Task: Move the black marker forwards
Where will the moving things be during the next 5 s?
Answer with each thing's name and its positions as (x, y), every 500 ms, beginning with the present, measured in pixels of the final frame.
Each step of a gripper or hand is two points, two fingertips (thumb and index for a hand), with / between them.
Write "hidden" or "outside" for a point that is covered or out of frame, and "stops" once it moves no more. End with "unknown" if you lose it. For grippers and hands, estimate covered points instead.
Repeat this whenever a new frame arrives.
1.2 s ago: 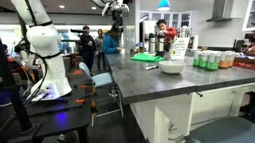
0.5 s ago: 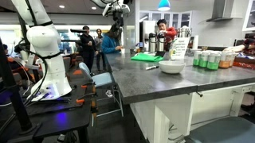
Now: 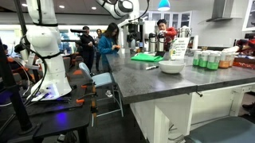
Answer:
black and white marker: (152, 68) (152, 68) (152, 68) (152, 68) (152, 68) (150, 66) (144, 65) (136, 66) (137, 66) stops
bystander hand on the right: (228, 52)/(222, 51) (228, 52)/(222, 51) (230, 49)/(225, 48) (239, 45)/(235, 43) (242, 48)/(240, 46) (243, 49)/(240, 48) (247, 49)/(244, 48) outside outside outside outside
gripper: (137, 46)/(130, 47) (146, 56)/(139, 55) (150, 61)/(143, 60) (149, 67)/(143, 65) (147, 69)/(144, 68) (146, 68)/(145, 68) (138, 66)/(137, 66) (130, 69)/(129, 69) (131, 71)/(130, 70) (131, 69)/(130, 68) (131, 67)/(131, 67)

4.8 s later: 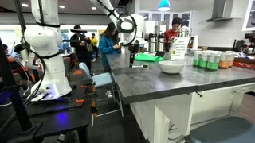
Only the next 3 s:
black and white marker: (139, 66) (137, 68) (137, 70) stops
bystander hand on the right: outside outside (231, 50)/(225, 50) (236, 53)/(226, 50) (232, 51)/(226, 50) stops
gripper: (131, 68)/(131, 67) (130, 68)/(131, 67) (131, 69)/(132, 69) (132, 71)/(133, 70) (130, 68)/(135, 66) (131, 62)/(136, 59) (129, 54)/(133, 53)

